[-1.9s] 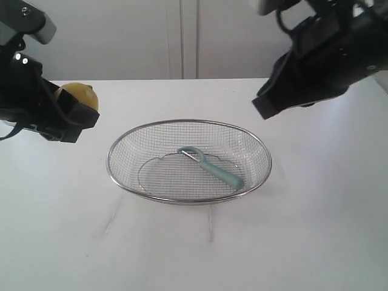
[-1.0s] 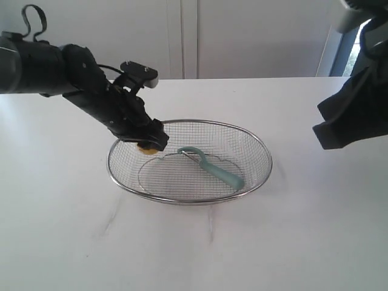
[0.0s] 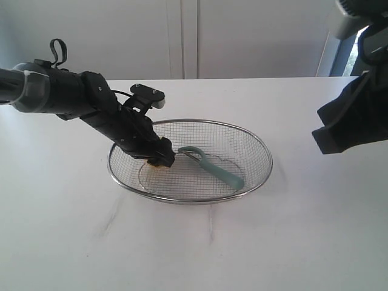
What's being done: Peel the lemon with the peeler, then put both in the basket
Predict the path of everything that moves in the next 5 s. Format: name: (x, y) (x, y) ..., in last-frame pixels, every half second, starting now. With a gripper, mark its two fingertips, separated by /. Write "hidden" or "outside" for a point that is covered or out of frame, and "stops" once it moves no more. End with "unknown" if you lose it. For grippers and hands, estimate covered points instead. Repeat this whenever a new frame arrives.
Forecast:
robot's left gripper: (148, 152)/(175, 162) (143, 123)/(172, 137) (51, 93)/(53, 94) outside outside outside outside outside outside outside outside
robot's right gripper: (325, 117)/(325, 117) (325, 118)/(325, 117) (370, 91)/(370, 91) outside outside outside outside outside outside outside outside

